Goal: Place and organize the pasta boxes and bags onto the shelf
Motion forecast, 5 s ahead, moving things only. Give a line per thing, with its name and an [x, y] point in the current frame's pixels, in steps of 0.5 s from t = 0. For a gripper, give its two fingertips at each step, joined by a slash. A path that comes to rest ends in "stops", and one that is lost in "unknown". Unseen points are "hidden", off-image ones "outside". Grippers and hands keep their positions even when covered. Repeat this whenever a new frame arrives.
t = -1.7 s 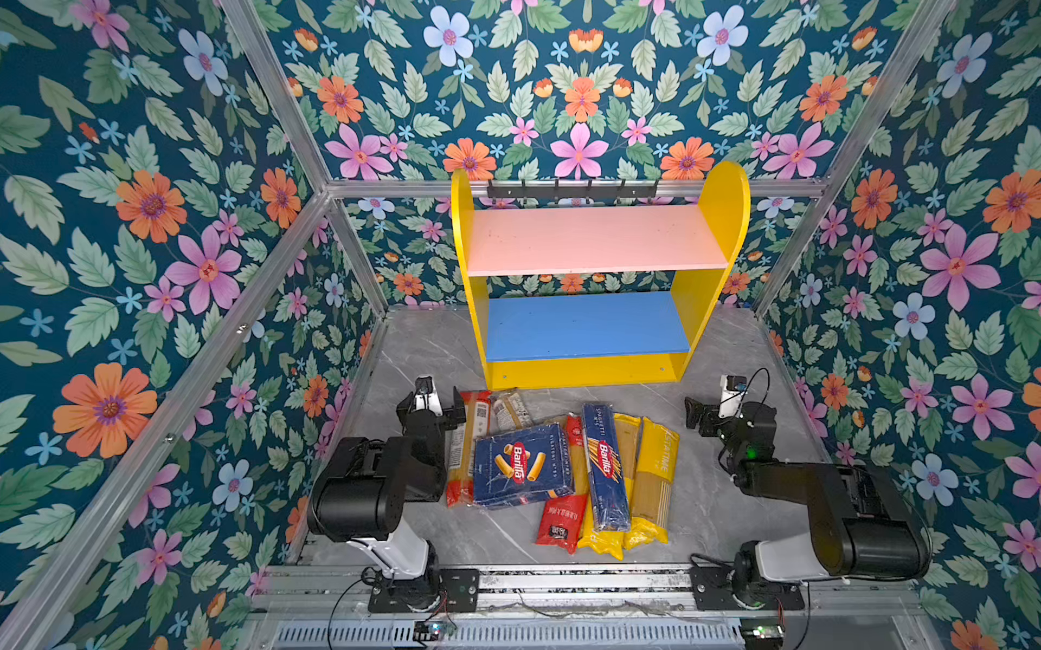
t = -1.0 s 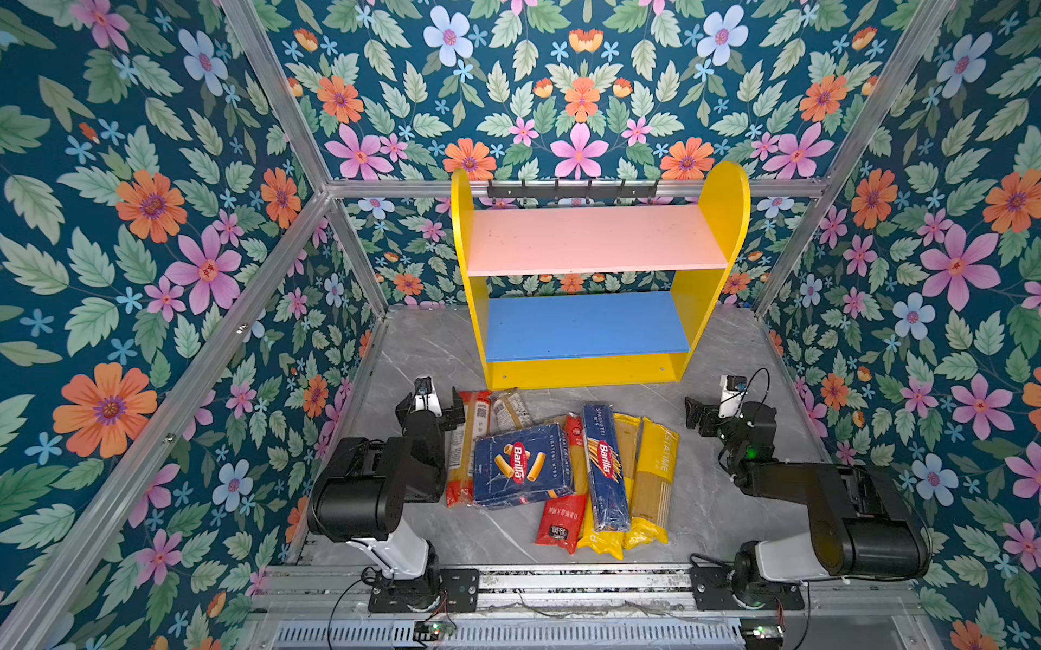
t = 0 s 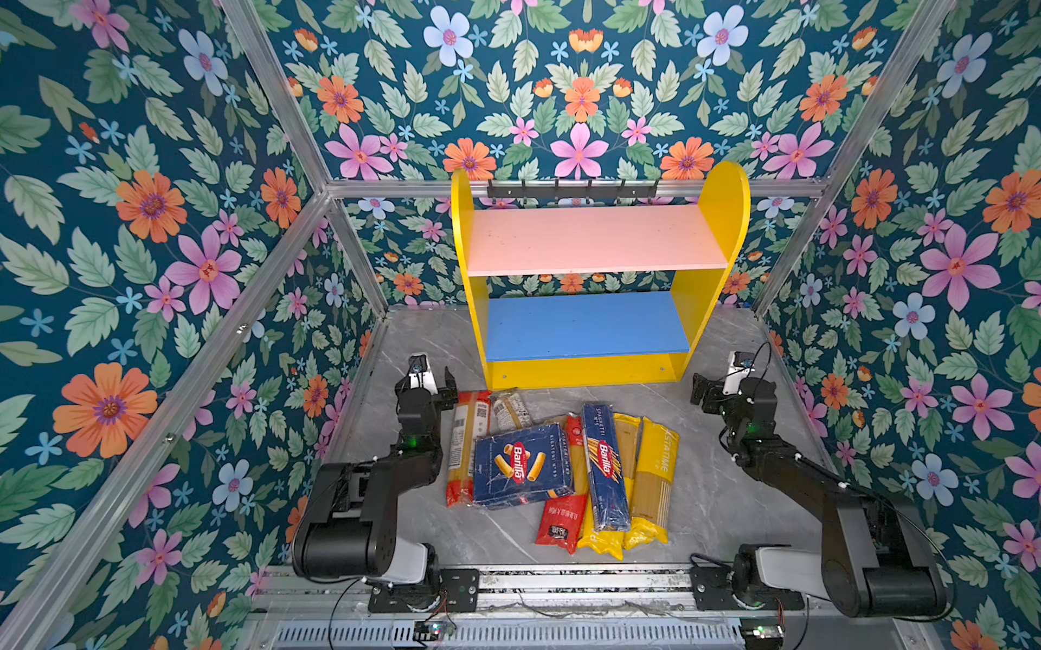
wide blue Barilla pasta box: [522, 465] [522, 465] [522, 465] [522, 465] [521, 465] [520, 465] [517, 464] [515, 463] [521, 450] [529, 433] [540, 404]
robot's left gripper: [406, 370]/[439, 367] [442, 378]/[476, 373] [457, 421]/[489, 415] [463, 440]/[496, 433] [466, 453]/[484, 448] [470, 458]/[484, 454] [472, 454]/[482, 451] [469, 455]/[482, 451] [458, 449]/[488, 439] [447, 441]/[482, 430] [436, 419]/[481, 405]
robot's right gripper: [696, 376]/[736, 381] [679, 387]/[715, 400] [615, 475]/[658, 470] [574, 482]/[616, 470] [547, 463]/[583, 457] [540, 465]/[577, 462] [526, 470]/[558, 470] [523, 466]/[547, 467] [534, 460]/[549, 465] [537, 445]/[548, 451] [568, 402]/[576, 409]

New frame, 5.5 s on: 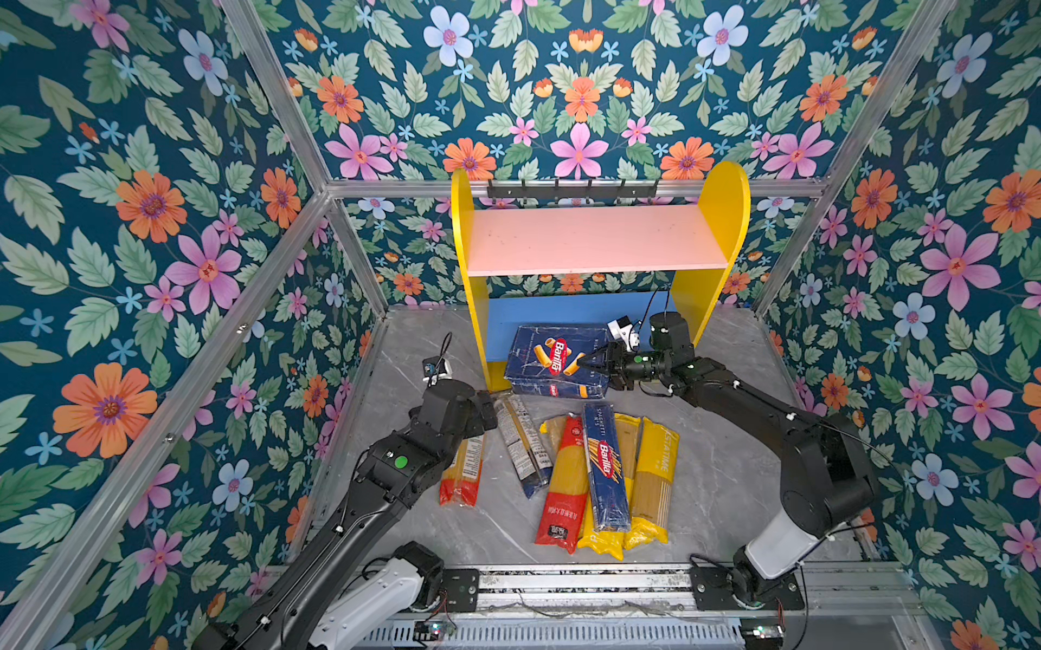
wide blue Barilla pasta box: [558, 359] [547, 331] [541, 329] [536, 327] stops
robot's left gripper: [441, 406]/[486, 396] [438, 407]/[484, 397] [442, 405]/[488, 398] [443, 407]/[489, 401] [443, 408]/[489, 401] [449, 414]/[494, 408] [453, 423]/[496, 418] [460, 436]/[501, 430] [478, 434]/[514, 433] [481, 433]/[519, 430] [484, 429]/[522, 426]
robot's right gripper: [578, 361]/[585, 371] [569, 329]/[574, 339] [561, 323]/[567, 334] [546, 313]/[560, 333] [574, 314]/[589, 335] [590, 351]/[611, 370] [582, 443]/[618, 443] [591, 493]/[632, 488] [588, 503]/[630, 499] [585, 500]/[629, 495] [600, 495]/[621, 494]

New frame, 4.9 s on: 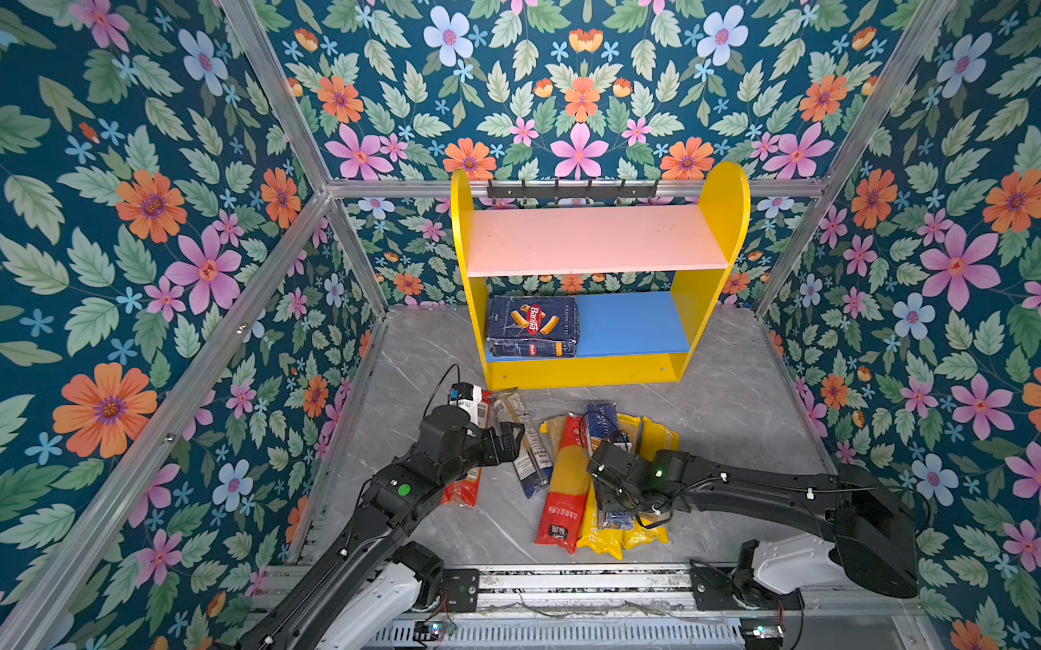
narrow blue Barilla spaghetti box: [608, 465] [605, 457] [618, 424] [624, 372] [615, 333] [603, 322] stops
robot's left gripper: [485, 430]/[522, 427] [483, 424]/[521, 421] [484, 415]/[523, 412] [488, 395]/[528, 393] [490, 386]/[530, 385] [491, 383]/[532, 384] [488, 385]/[529, 386] [486, 390]/[527, 391] [501, 412]/[540, 413] [535, 452]/[575, 461] [545, 450]/[587, 461]
robot's right gripper: [597, 496]/[624, 495] [599, 486]/[616, 485] [611, 454]/[628, 454] [619, 398]/[635, 399] [606, 357]/[621, 358] [598, 342]/[614, 343] [589, 339]/[613, 341] [598, 352]/[629, 355] [605, 394]/[641, 395] [642, 460]/[684, 464] [646, 496]/[689, 502]

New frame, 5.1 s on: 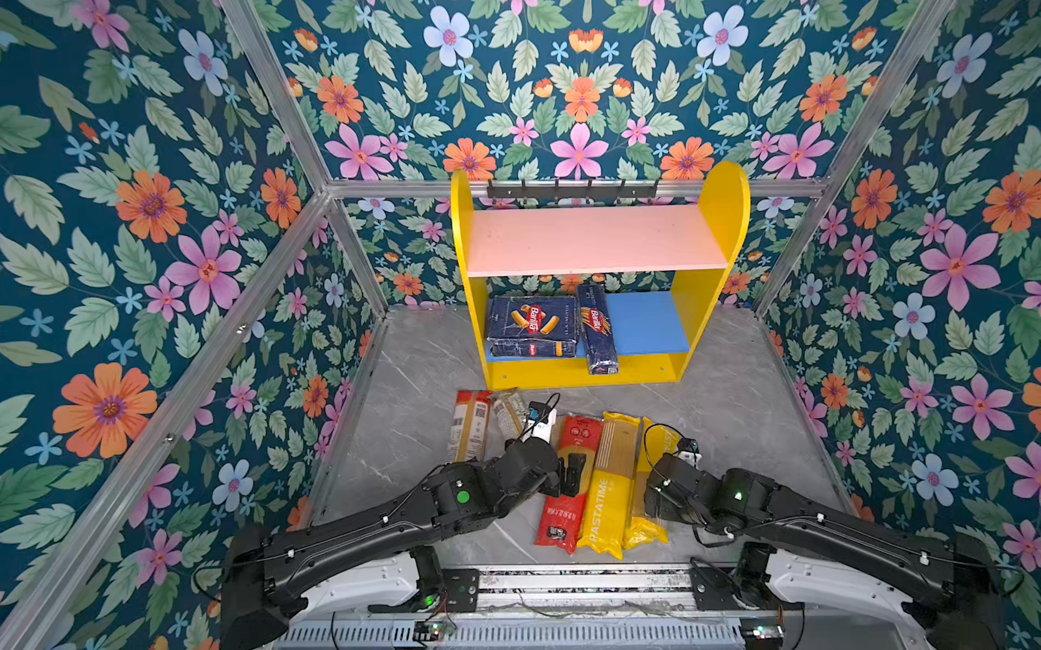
yellow spaghetti bag: [652, 481] [652, 481] [652, 481] [651, 480] [653, 471] [657, 438] [661, 405] [659, 370] [638, 331] [626, 322] [626, 324]
robot's left gripper: [542, 448]/[585, 458] [535, 444]/[579, 454] [536, 440]/[579, 451] [536, 439]/[580, 450] [527, 435]/[572, 446] [519, 430]/[564, 440] [514, 426]/[561, 437] [513, 413]/[560, 424] [511, 397]/[556, 405] stops
robot's right gripper: [646, 499]/[689, 506] [632, 499]/[674, 507] [634, 499]/[674, 511] [629, 498]/[657, 506] [645, 496]/[663, 500] [654, 481]/[672, 483] [652, 446]/[670, 447] [647, 391]/[664, 392] [628, 348]/[643, 349] [616, 336]/[644, 337] [633, 351]/[667, 352]

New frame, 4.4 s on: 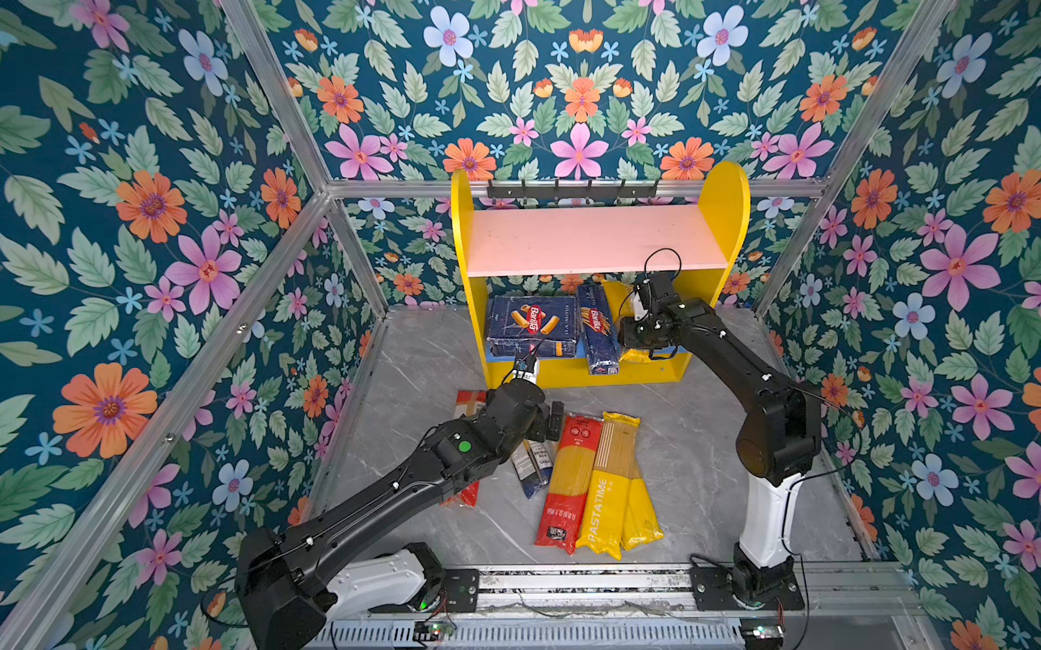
yellow Pastatime spaghetti bag: [610, 484] [610, 484] [610, 484] [611, 484] [611, 484] [614, 481] [625, 477] [643, 467] [668, 434] [675, 391] [669, 349]
robot's left gripper: [516, 395]/[559, 404] [513, 396]/[557, 403] [495, 421]/[538, 425] [484, 435]/[527, 439] [475, 446]/[517, 448] [474, 448]/[517, 449] [472, 448]/[514, 448] [471, 442]/[514, 440] [482, 427]/[526, 428] [501, 405]/[546, 410] [513, 386]/[558, 394]
robot's right gripper: [620, 337]/[639, 338] [626, 344]/[659, 345] [621, 415]/[664, 412] [594, 499]/[641, 493] [583, 511]/[628, 508] [592, 507]/[631, 507] [618, 503]/[636, 503] [641, 492]/[656, 493] [662, 463]/[677, 464] [668, 415]/[682, 416] [660, 365]/[673, 367]

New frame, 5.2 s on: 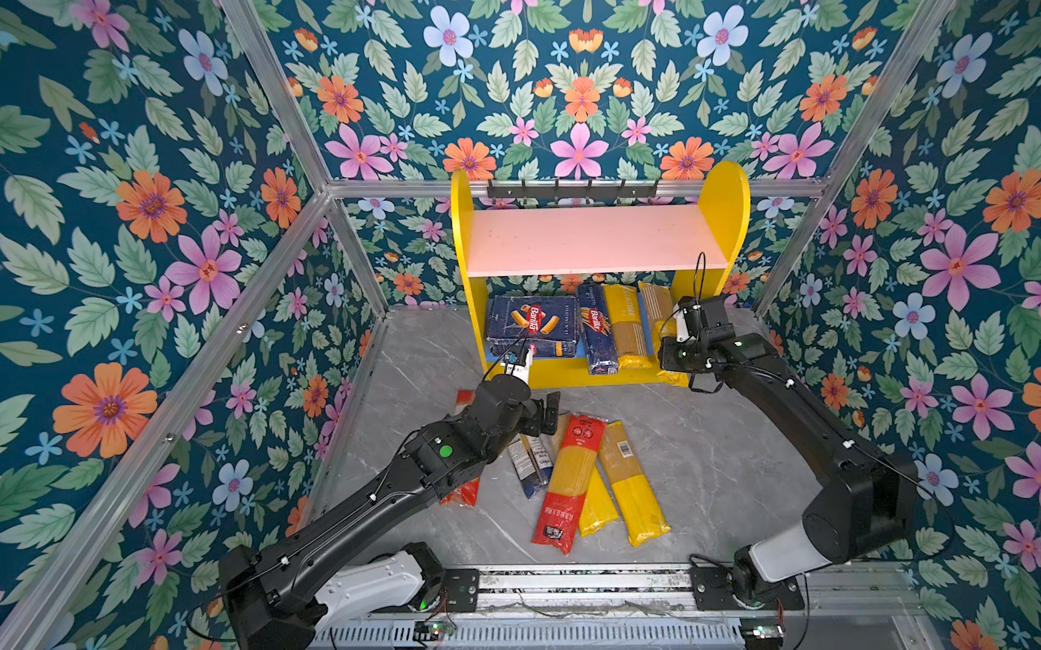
robot's left gripper: [513, 385]/[558, 394] [516, 379]/[561, 389] [516, 375]/[561, 386] [507, 379]/[553, 389] [489, 409]/[534, 415] [519, 483]/[560, 494] [534, 522]/[575, 537] [531, 512]/[571, 523] [545, 511]/[583, 524] [557, 508]/[584, 516] [564, 511]/[576, 514]
robot's right gripper: [660, 353]/[673, 354] [655, 339]/[668, 339] [650, 325]/[682, 325] [659, 333]/[697, 336] [643, 391]/[685, 392] [644, 443]/[688, 441] [650, 457]/[695, 454] [652, 458]/[697, 456] stops

